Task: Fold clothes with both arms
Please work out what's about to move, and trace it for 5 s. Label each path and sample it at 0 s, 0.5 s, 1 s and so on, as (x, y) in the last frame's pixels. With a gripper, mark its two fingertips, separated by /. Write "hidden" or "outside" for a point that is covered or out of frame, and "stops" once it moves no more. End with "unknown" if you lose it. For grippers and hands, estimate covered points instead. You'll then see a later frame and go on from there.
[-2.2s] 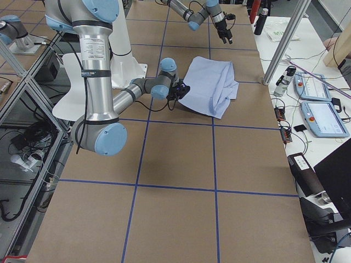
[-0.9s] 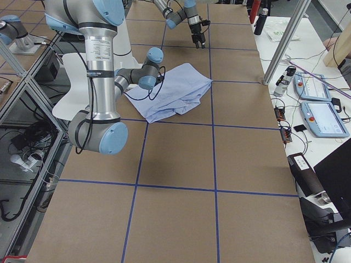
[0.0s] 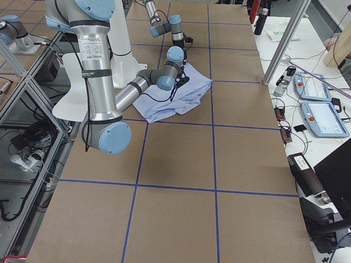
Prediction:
light blue shirt: (170, 92) (170, 92) (171, 92) (180, 88) (193, 84) (200, 81) stops
robot's left gripper: (180, 63)/(185, 65) (181, 65)/(184, 66) (182, 66)/(184, 67) (195, 62)/(195, 62) (221, 61)/(221, 61) (230, 60)/(232, 60) (225, 45)/(229, 45) (225, 41)/(229, 41) (226, 40)/(230, 40) stops
robot's right gripper: (177, 78)/(166, 86) (176, 79)/(165, 86) (176, 79)/(165, 86) (176, 78)/(165, 86) (178, 78)/(167, 85) (184, 75)/(174, 83) (173, 75)/(165, 84) (164, 83)/(160, 91) (165, 93)/(162, 101) (169, 93)/(166, 101) (180, 85)/(177, 94)

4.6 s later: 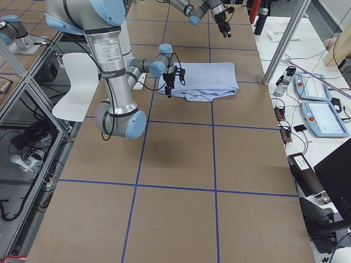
robot's right gripper: (172, 91)/(169, 99) (181, 86)/(178, 94) (186, 87)/(183, 95) (190, 95)/(188, 103) (190, 95)/(189, 104) (189, 88)/(184, 96) (181, 81)/(172, 89) (171, 82)/(162, 88) (169, 85)/(160, 92) (168, 86)/(159, 92) (165, 89)/(162, 91)

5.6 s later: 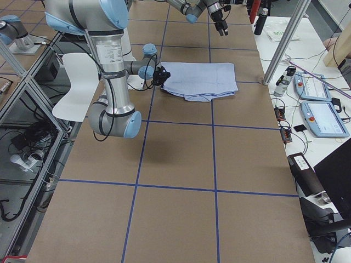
light blue shirt: (200, 81) (199, 81) (198, 82) (198, 82) (198, 82) (198, 81) (199, 81) (201, 81) (205, 81) (210, 82) (214, 82)
robot's left gripper: (223, 36)/(227, 36) (208, 37)/(213, 35) (183, 50)/(188, 48) (168, 59)/(173, 59) (162, 63)/(166, 64) (161, 65)/(163, 65) (162, 63)/(162, 63) (170, 54)/(170, 54) (192, 47)/(192, 47) (206, 46)/(206, 46) (216, 52)/(217, 52)
robot's right gripper: (163, 87)/(163, 87) (163, 87)/(163, 87) (162, 86)/(161, 87) (161, 86)/(161, 86) (161, 85)/(161, 86) (161, 85)/(161, 86) (161, 84)/(161, 84) (168, 79)/(168, 80) (186, 74)/(186, 74) (202, 72)/(202, 73) (214, 77)/(213, 77)

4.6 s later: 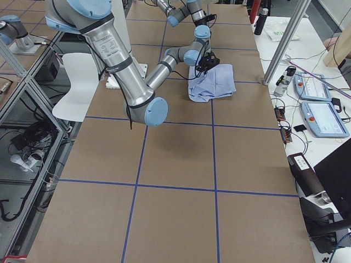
light blue shirt: (211, 82) (214, 82) (218, 83) (222, 84) stops
robot's left gripper: (208, 47)/(208, 47) (218, 54)/(218, 54) (224, 58)/(225, 58) (229, 61)/(229, 61) (235, 57)/(239, 57) (233, 51)/(239, 51) (220, 41)/(223, 41) (208, 26)/(208, 29) (201, 11)/(197, 15) (199, 1)/(194, 6) outside/(193, 1)
robot's right gripper: (205, 73)/(205, 73) (215, 79)/(215, 79) (222, 83)/(221, 84) (228, 85)/(228, 85) (241, 79)/(236, 83) (246, 77)/(237, 85) (237, 88)/(229, 97) (217, 106)/(212, 118) (199, 125)/(196, 139) (187, 140)/(187, 156) (184, 144)/(184, 161)

